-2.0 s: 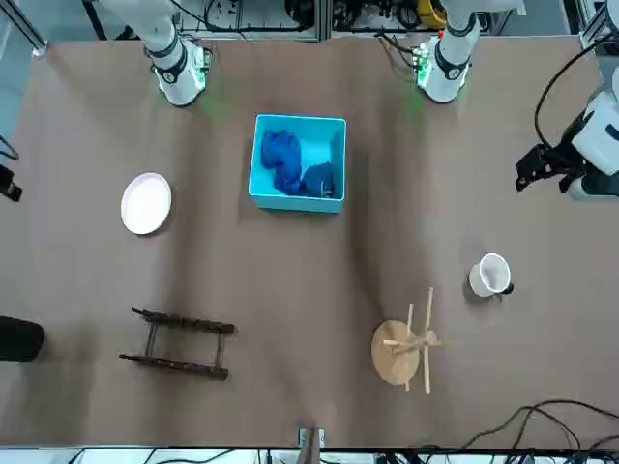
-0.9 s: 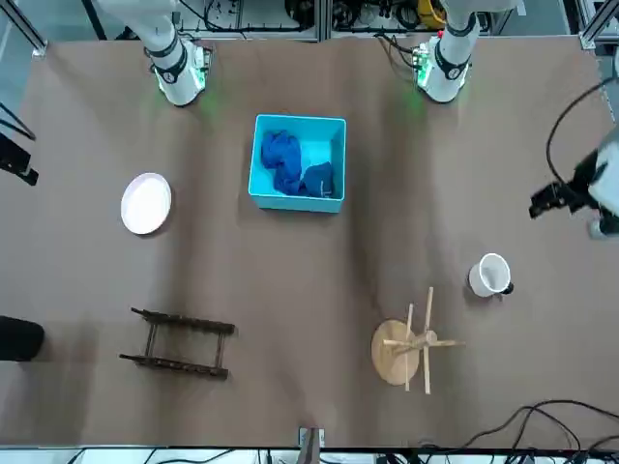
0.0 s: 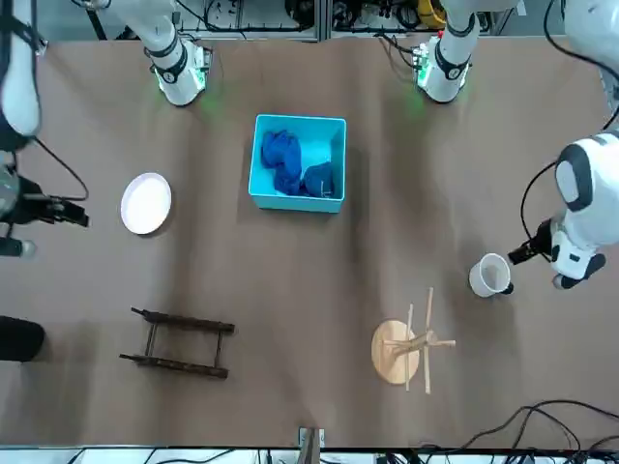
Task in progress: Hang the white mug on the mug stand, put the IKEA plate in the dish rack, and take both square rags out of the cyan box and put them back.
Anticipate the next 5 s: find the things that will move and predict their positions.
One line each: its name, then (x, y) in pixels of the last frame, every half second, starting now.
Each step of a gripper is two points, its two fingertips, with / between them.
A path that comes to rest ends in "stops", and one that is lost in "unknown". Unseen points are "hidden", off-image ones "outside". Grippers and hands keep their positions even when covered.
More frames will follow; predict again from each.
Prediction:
white mug: (490, 276) (490, 276) (490, 276) (490, 284) (485, 298) (473, 307) (460, 315) (449, 321) (430, 335) (431, 340) (432, 344)
white plate: (146, 203) (146, 203) (146, 203) (144, 205) (135, 211) (117, 220) (100, 229) (117, 253) (103, 279) (102, 304) (100, 328)
left gripper: (86, 226)/(88, 218) (110, 223)/(110, 212) (129, 223)/(129, 212) (134, 226)/(134, 216) (122, 228)/(122, 218) (99, 228)/(99, 218) (75, 228)/(75, 218) (116, 250)/(117, 243) (104, 272)/(106, 264) (101, 288)/(104, 280) (98, 304)/(101, 297)
right gripper: (514, 265)/(509, 255) (502, 267)/(499, 259) (498, 272)/(502, 265) (501, 280)/(507, 274) (498, 294)/(504, 288) (485, 309)/(491, 304) (472, 324)/(479, 319) (455, 331)/(461, 327) (437, 327)/(446, 329) (448, 278)/(453, 274) (459, 230)/(460, 220)

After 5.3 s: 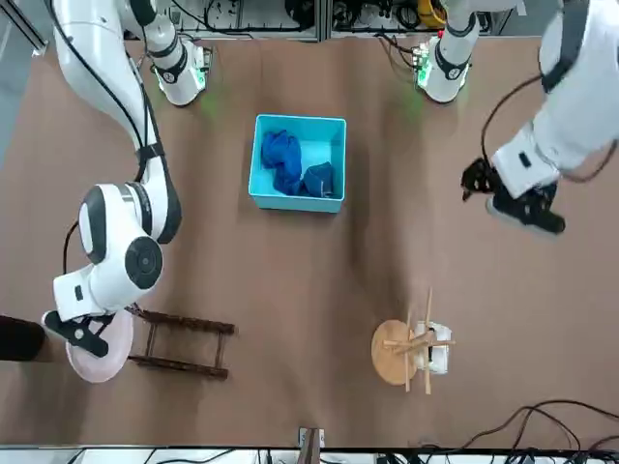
white plate: (100, 342) (101, 344) (103, 346) (104, 348) (106, 339) (107, 330) (107, 331) (107, 334) (112, 334) (114, 334) (124, 309)
dark blue rag: (317, 181) (317, 181) (317, 181) (317, 181) (317, 181) (317, 181) (322, 167) (327, 151) (382, 157) hidden (461, 220)
left gripper: (97, 313)/(100, 306) (96, 314)/(99, 307) (95, 314)/(98, 308) (95, 315)/(98, 308) (96, 306)/(99, 300) (97, 297)/(100, 291) (97, 296)/(101, 290) (98, 298)/(102, 292) (104, 300)/(108, 294) (107, 300)/(111, 294) (103, 284)/(108, 279)
right gripper: (465, 201)/(464, 188) (418, 197)/(421, 184) (370, 192)/(377, 180) (322, 188)/(334, 177) (319, 188)/(328, 179) (316, 188)/(323, 181) (321, 174)/(328, 168) (329, 158)/(335, 152) (385, 162)/(391, 157) (446, 210)/(451, 204) (448, 222)/(452, 214)

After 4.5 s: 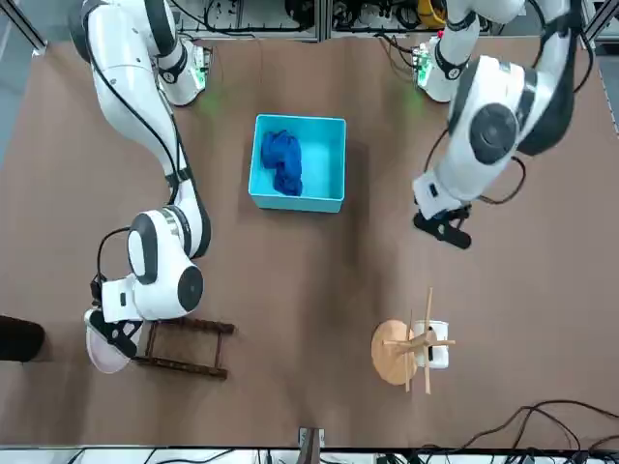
white plate: (114, 334) (124, 309) (124, 316) (124, 321) (118, 322) (120, 324) (127, 331) (132, 335) stops
dark blue rag: hidden (461, 220) (462, 223) (463, 225) (463, 225) (463, 226) (463, 226) (464, 226) (470, 232) (474, 230) (504, 222)
left gripper: (107, 300)/(111, 294) (103, 284)/(108, 279) (104, 289)/(109, 284) (104, 293)/(109, 288) (103, 295)/(108, 291) (104, 296)/(109, 291) (108, 301)/(114, 296) (108, 307)/(119, 298) (113, 296)/(129, 286) (129, 255)/(137, 244) (170, 211)/(173, 196)
right gripper: (446, 210)/(451, 204) (448, 222)/(452, 214) (449, 225)/(453, 216) (450, 227)/(454, 218) (450, 227)/(454, 218) (450, 228)/(454, 219) (450, 228)/(454, 219) (450, 227)/(454, 219) (457, 235)/(461, 226) (462, 234)/(465, 226) (492, 227)/(496, 219)

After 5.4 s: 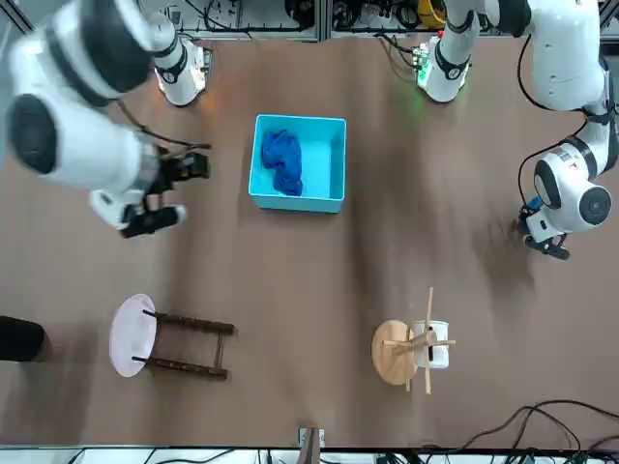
bright blue rag: (282, 160) (282, 160) (282, 160) (282, 160) (283, 162) (272, 171) (240, 187) (211, 202) (186, 217) (144, 228) (151, 235)
dark blue rag: (534, 216) (499, 231) (451, 236) (431, 233) (473, 220) (518, 211) (527, 215) (493, 201) hidden hidden hidden
left gripper: (208, 176)/(207, 158) (256, 157)/(254, 139) (289, 142)/(288, 126) (300, 145)/(300, 129) (298, 154)/(299, 142) (277, 163)/(278, 155) (232, 175)/(232, 167) (203, 190)/(203, 183) (176, 208)/(175, 199) (129, 218)/(128, 210) (148, 228)/(147, 219)
right gripper: (522, 220)/(526, 213) (488, 236)/(492, 228) (439, 241)/(443, 233) (418, 240)/(422, 232) (461, 227)/(465, 219) (505, 215)/(509, 207) (513, 214)/(516, 205) (465, 188)/(470, 180) (404, 167)/(410, 160) (352, 167)/(359, 162) (336, 176)/(347, 169)

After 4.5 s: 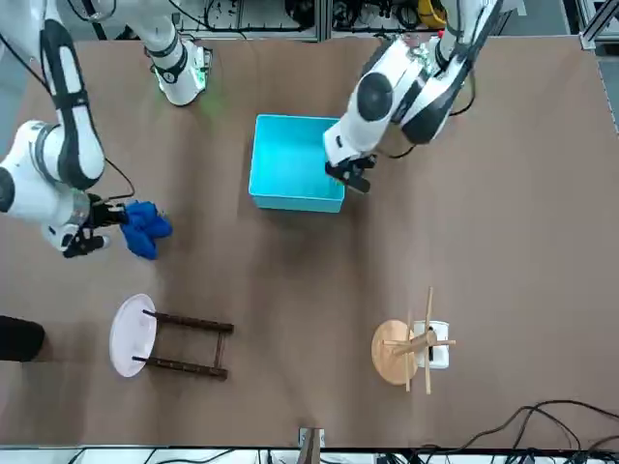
bright blue rag: (144, 228) (151, 235) (162, 239) (172, 236) (161, 229) (164, 210) (214, 188) (247, 173) (266, 165) (279, 169) (278, 169)
left gripper: (129, 218)/(128, 210) (148, 228)/(147, 219) (171, 236)/(170, 227) (167, 233)/(166, 224) (145, 223)/(144, 215) (150, 200)/(150, 191) (210, 174)/(209, 166) (253, 154)/(252, 146) (275, 142)/(275, 132) (285, 143)/(288, 128) (208, 174)/(210, 161)
right gripper: (352, 167)/(359, 162) (336, 176)/(347, 169) (324, 181)/(339, 172) (357, 187)/(364, 176) (418, 199)/(418, 186) (491, 199)/(488, 188) (519, 189)/(517, 179) (521, 188)/(518, 179) (519, 183)/(516, 174) stops

